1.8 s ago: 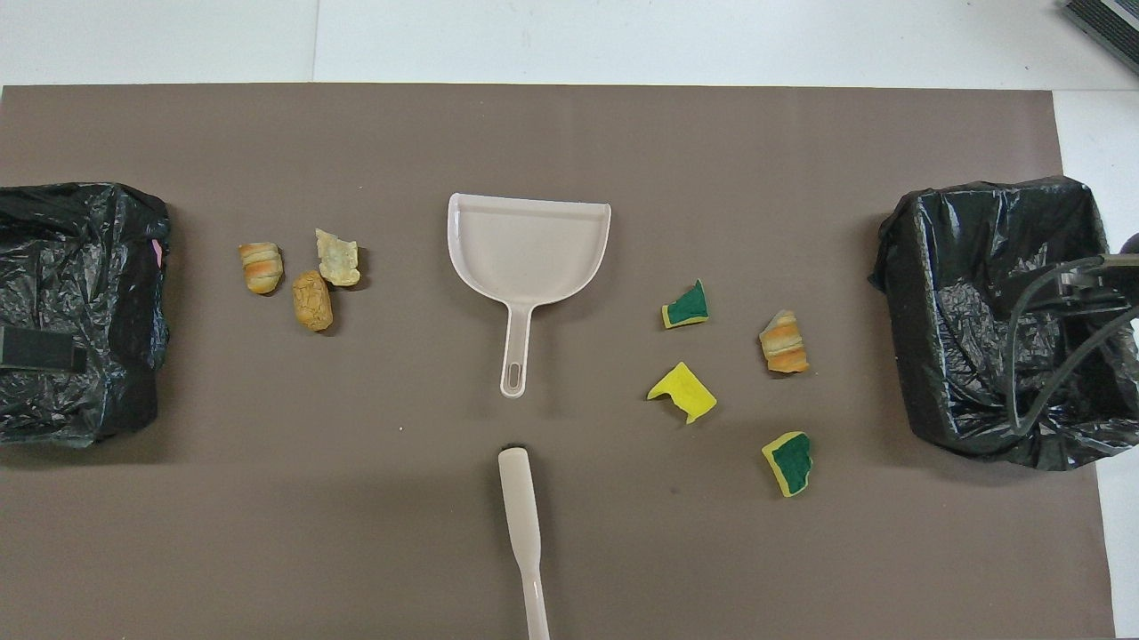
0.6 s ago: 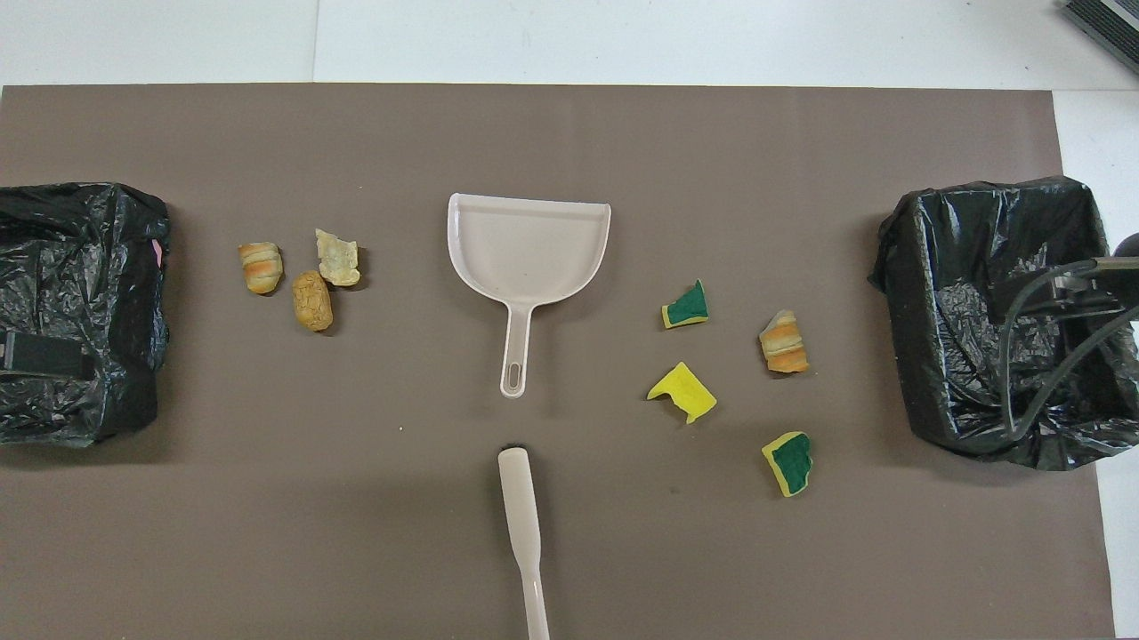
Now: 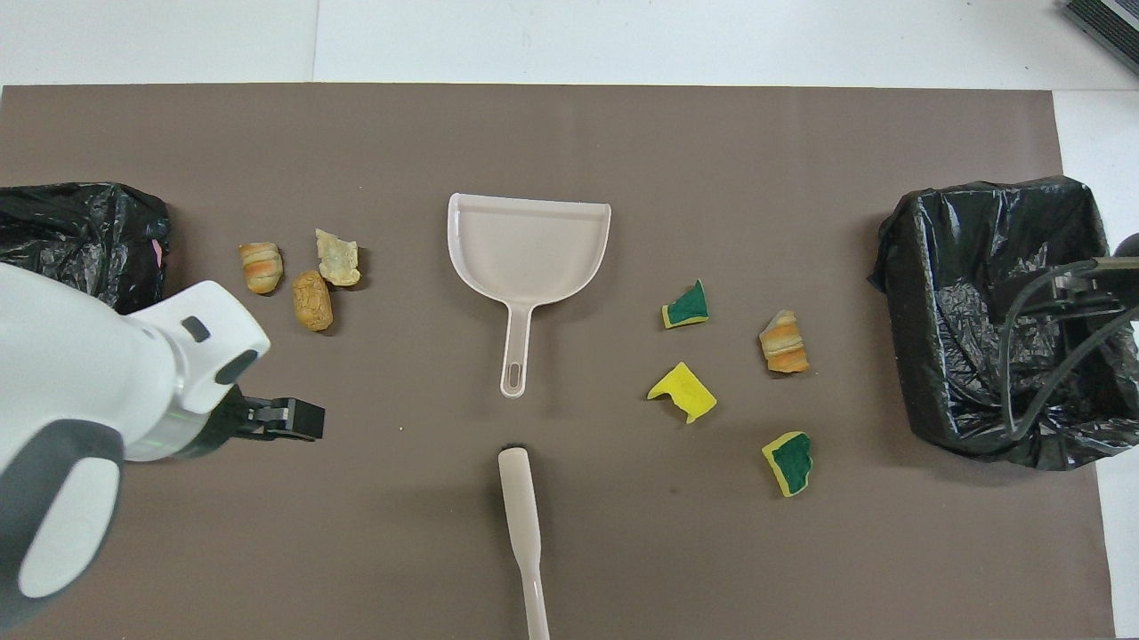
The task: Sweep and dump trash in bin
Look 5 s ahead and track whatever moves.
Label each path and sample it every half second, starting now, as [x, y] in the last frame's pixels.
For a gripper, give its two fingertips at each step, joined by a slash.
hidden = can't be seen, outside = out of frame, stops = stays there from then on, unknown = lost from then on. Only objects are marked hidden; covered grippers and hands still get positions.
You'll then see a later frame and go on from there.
beige hand brush: [525, 544] [525, 544] [525, 544] [525, 544] [525, 544] [530, 539] [463, 533] [350, 475] [222, 375] [160, 311] [174, 315]
robot's left gripper: [311, 430]/[223, 430] [469, 498]/[388, 503] [554, 565]/[484, 571] [565, 608]/[497, 609] [565, 605]/[501, 605] [540, 587]/[521, 586] [491, 580]/[470, 579] [370, 518]/[348, 519] [226, 406]/[205, 407] [174, 358]/[152, 358] [190, 361]/[169, 361]
robot's right gripper: [1089, 313]/[996, 311] [1089, 313]/[996, 311] [1090, 313]/[996, 311] [1088, 315]/[994, 314] [1052, 315]/[960, 319] [983, 275]/[897, 283] [904, 246]/[824, 247] [738, 256]/[665, 244] [617, 301]/[549, 287] [564, 330]/[500, 316] [550, 342]/[502, 335]

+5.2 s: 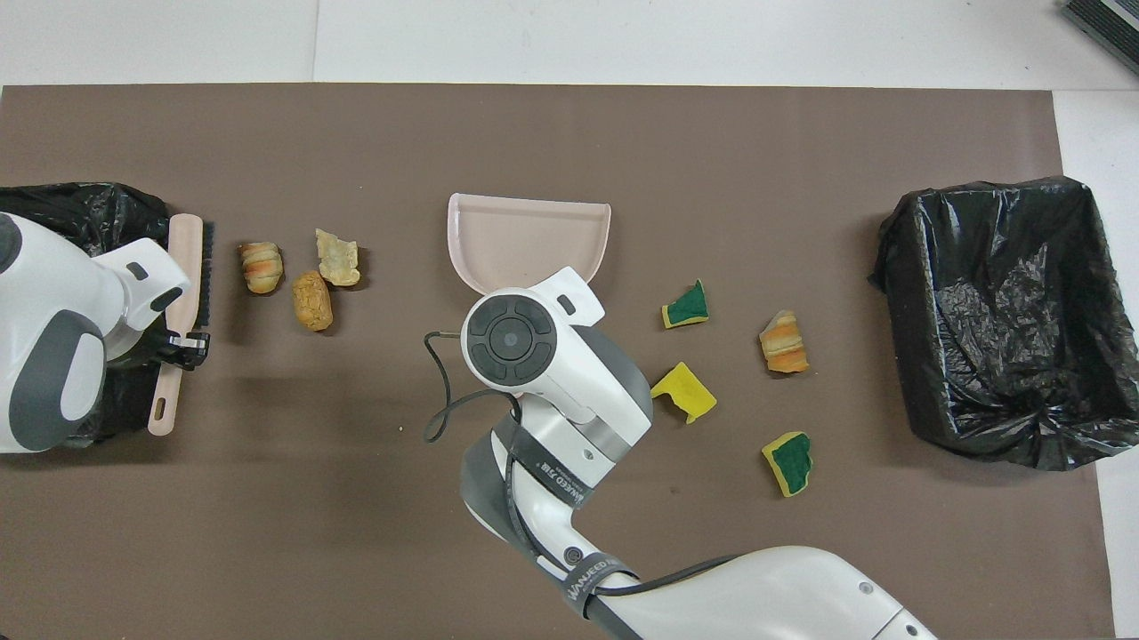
beige dustpan: [527, 270] [520, 265] [578, 221] [615, 285] [604, 312] stops
beige hand brush: [180, 316] [180, 316] [178, 311] [202, 313] [232, 315] [329, 339] [316, 309] [344, 323] [392, 342] [477, 364] [447, 360]
small striped croissant piece: [262, 267] [262, 267] [262, 267] [262, 267] [272, 267] [365, 286] [378, 290] [387, 289] [420, 295] [509, 316] [507, 316]
pale bread chunk: [336, 258] [336, 258] [336, 258] [336, 258] [336, 258] [397, 270] [411, 272] [418, 272] [451, 274] [544, 280] [550, 284]
brown oval nugget: [311, 300] [311, 300] [311, 300] [311, 300] [311, 300] [377, 330] [388, 333] [395, 336] [427, 347] [515, 379] [516, 380]
robot's left gripper: [190, 361]/[170, 361] [191, 361]/[170, 361] [199, 353]/[179, 356] [217, 355]/[197, 357] [244, 357]/[225, 357] [341, 380]/[322, 378] [289, 346]/[268, 347] [321, 378]/[302, 381] [409, 379]/[392, 380] [509, 410]/[491, 412] [458, 384]/[441, 390]
robot's right gripper: [548, 342]/[505, 336] [545, 330]/[523, 333] [631, 290]/[610, 300] [703, 309]/[691, 330] [688, 317]/[683, 339] [684, 309]/[682, 332] stops

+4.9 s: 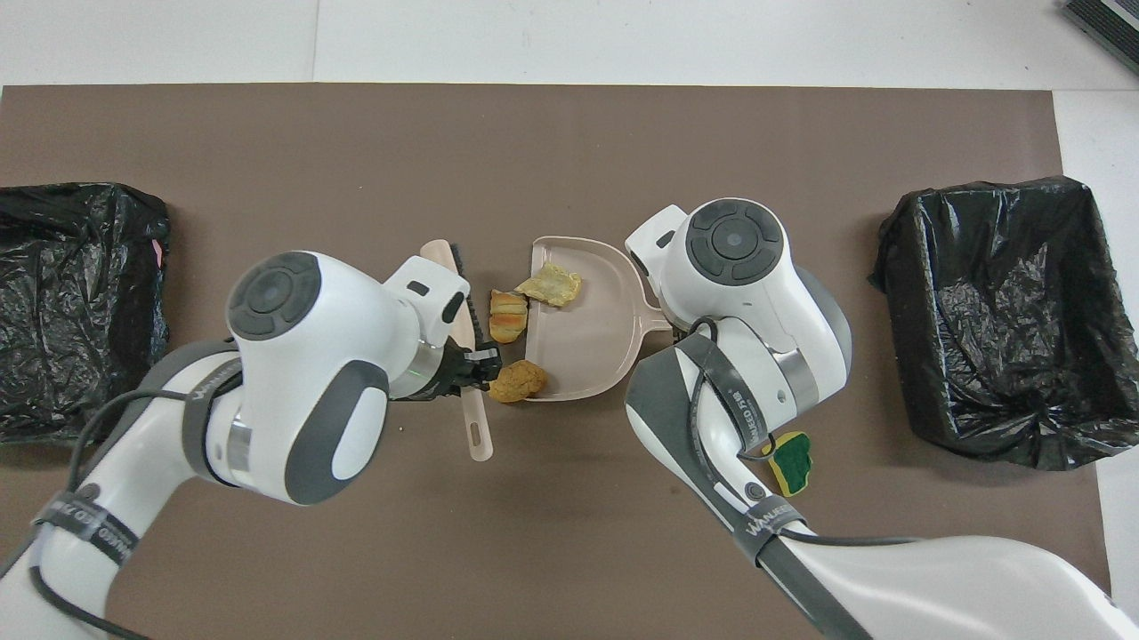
beige dustpan: [602, 320] [602, 320] [602, 320] [602, 320] [602, 320] [602, 320] [604, 320] [606, 320] [623, 309] [667, 292] [739, 278]
beige hand brush: [461, 345] [399, 416] [465, 434] [492, 416] [493, 388] [451, 349] [490, 364] [505, 365] [440, 386] [409, 435] [453, 471]
small striped croissant piece: [507, 316] [507, 316] [507, 316] [518, 305] [527, 297] [533, 302] [556, 320] [573, 333] [589, 322] [632, 305] [702, 294]
pale bread chunk: [550, 284] [550, 284] [550, 284] [554, 276] [557, 270] [560, 271] [569, 275] [576, 275] [588, 261] [628, 241] [698, 228]
brown oval nugget: [516, 380] [516, 380] [516, 380] [545, 372] [566, 366] [568, 368] [574, 373] [578, 377] [597, 368] [641, 353] [712, 342]
robot's left gripper: [487, 382]/[469, 388] [424, 445]/[406, 455] [491, 467]/[474, 473] [537, 438]/[519, 439] [500, 431]/[482, 432] [455, 379]/[438, 378] [505, 403]/[488, 399] [515, 406]/[496, 404] [438, 380]/[417, 381] [417, 478]/[395, 479] [529, 517]/[509, 519]
robot's right gripper: [684, 308]/[682, 330] [685, 308]/[683, 330] [685, 309]/[683, 331] [685, 310]/[683, 332] [685, 310]/[683, 332] [685, 310]/[683, 332] [685, 312]/[683, 333] [687, 316]/[685, 338] [687, 311]/[685, 332] [752, 280]/[751, 304] [935, 247]/[934, 273]

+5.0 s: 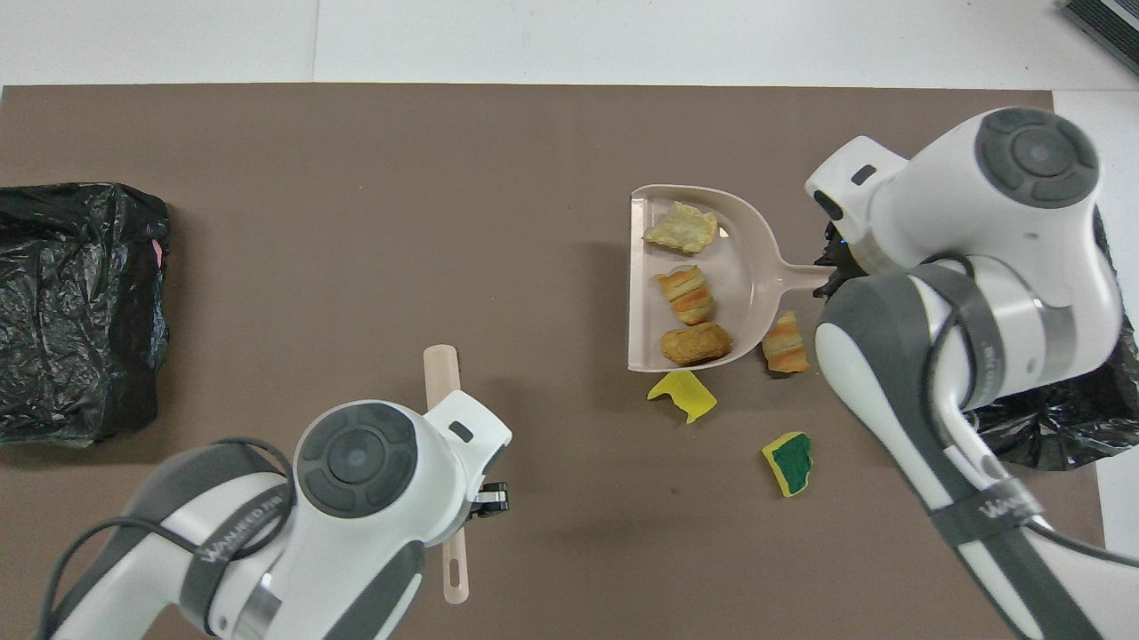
beige dustpan: [723, 277] [943, 291] [1103, 299] [1112, 301] [1102, 305] [1041, 295] [916, 247] [789, 238] [648, 243] [559, 251] [539, 258]
beige hand brush: [448, 469] [508, 485] [543, 492] stops
small striped croissant piece: [685, 293] [901, 303] [1058, 313] [992, 311] [956, 310] [963, 311] [965, 311] hidden hidden [965, 311] [965, 311]
pale bread chunk: [682, 228] [896, 237] [1051, 249] [995, 248] [961, 247] hidden hidden hidden [975, 258] stops
brown oval nugget: [696, 341] [914, 356] [1071, 366] [1003, 361] [962, 357] [965, 357] [965, 357] hidden hidden [965, 357] [965, 357]
robot's left gripper: [521, 516]/[502, 519] [562, 532]/[543, 535] [564, 530]/[534, 533] [558, 473]/[490, 489] [451, 369]/[384, 392] [321, 341]/[253, 355] [219, 341]/[142, 348] [147, 354]/[53, 358] [124, 380]/[24, 378] [113, 385]/[12, 382] [113, 385]/[12, 382]
robot's right gripper: [916, 248]/[915, 274] [1131, 255]/[1133, 282] outside outside outside outside [1024, 296]/[1006, 317] [876, 317]/[850, 326] [676, 321]/[651, 322] [564, 317]/[541, 316] [570, 304]/[509, 302]

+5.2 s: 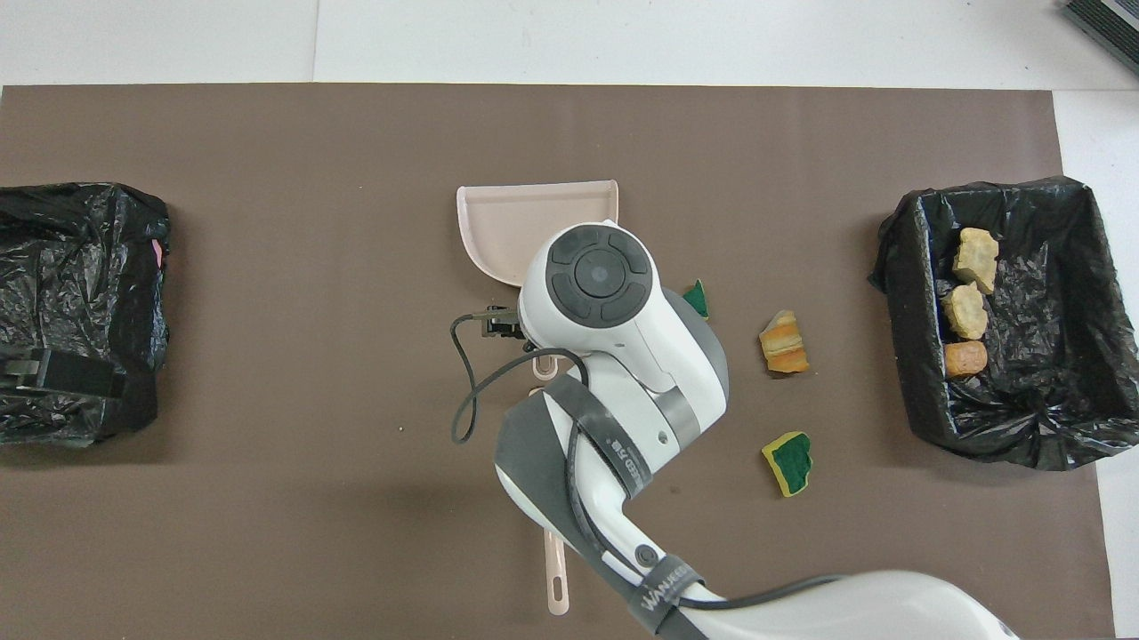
beige hand brush: [550, 491] [550, 491] [550, 491] [550, 491] [550, 491] [550, 491] [575, 489] [639, 467] [809, 451] [814, 528] [787, 509]
green and yellow sponge piece: [788, 462] [788, 462] [788, 462] [788, 462] [788, 462] [788, 462] [788, 462] [788, 462] [788, 462] [788, 462] [764, 438]
robot's left gripper: [113, 385]/[13, 382] [113, 385]/[13, 382] [113, 385]/[13, 382] [113, 385]/[13, 382] [113, 385]/[13, 382] [113, 385]/[13, 382] [113, 383]/[13, 379] [238, 282]/[148, 281] [480, 260]/[408, 270] [550, 305]/[483, 314] [573, 345]/[509, 349]
robot's right gripper: [581, 323]/[511, 324] [606, 430]/[530, 434] [609, 486]/[535, 489] [584, 521]/[516, 522] [574, 522]/[529, 523] [569, 526]/[539, 526] [605, 519]/[586, 517] [709, 478]/[689, 472] [813, 488]/[794, 478] [809, 566]/[792, 555] [775, 546]/[757, 537]

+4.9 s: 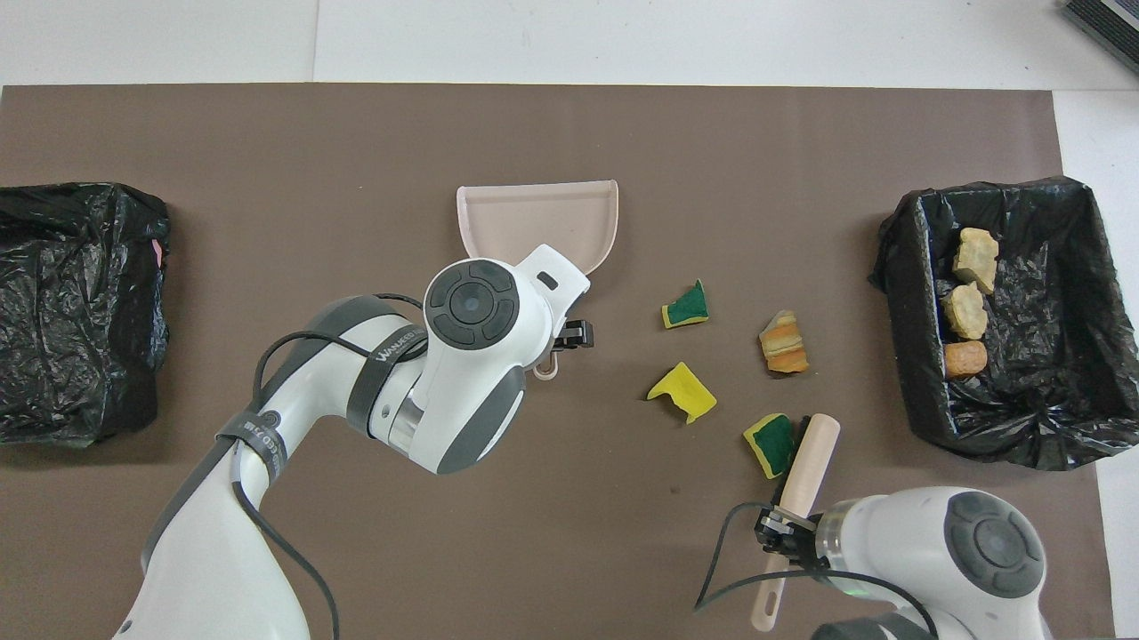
beige dustpan: [539, 256] [539, 256] [532, 254] [454, 248] [373, 265] [405, 318] [460, 340] [474, 346] [480, 349] [492, 356] [496, 359]
beige hand brush: [795, 516] [757, 484] [725, 410] [791, 386] [853, 381] [820, 393] [773, 399] [756, 405] [727, 413] [666, 413] [620, 411]
striped croissant wedge: [783, 343] [783, 343] [783, 343] [783, 343] [783, 343] [770, 344] [730, 349] [720, 351] [703, 355] [645, 352] [601, 350]
triangular green sponge piece: [685, 306] [685, 306] [685, 306] [685, 306] [685, 306] [685, 306] [685, 306] [685, 306] [685, 306] [660, 297] [645, 292]
yellow sponge piece: [683, 391] [683, 391] [652, 370] [651, 370] [651, 370] [650, 370] [643, 370] [634, 371] [622, 369] [590, 371] [559, 379]
green and yellow sponge piece: [771, 443] [742, 420] [700, 353] [706, 360] [707, 361] [703, 361] [693, 363] [682, 363] [666, 359] [610, 343] [567, 339]
robot's left gripper: [571, 341]/[505, 346] [549, 340]/[516, 340] [493, 330]/[471, 325] [352, 328]/[331, 315] [240, 352]/[229, 331] [305, 369]/[295, 347] [377, 400]/[367, 379] [394, 408]/[383, 388] [394, 409]/[384, 388] [411, 417]/[401, 396] [414, 415]/[404, 394]
robot's right gripper: [788, 552]/[771, 542] [741, 499]/[724, 491] [733, 437]/[714, 431] [848, 412]/[829, 411] [877, 423]/[859, 426] [844, 425]/[827, 429] [788, 435]/[771, 438] [757, 443]/[740, 442] [728, 451]/[710, 448] [662, 447]/[644, 443] [610, 448]/[592, 447]

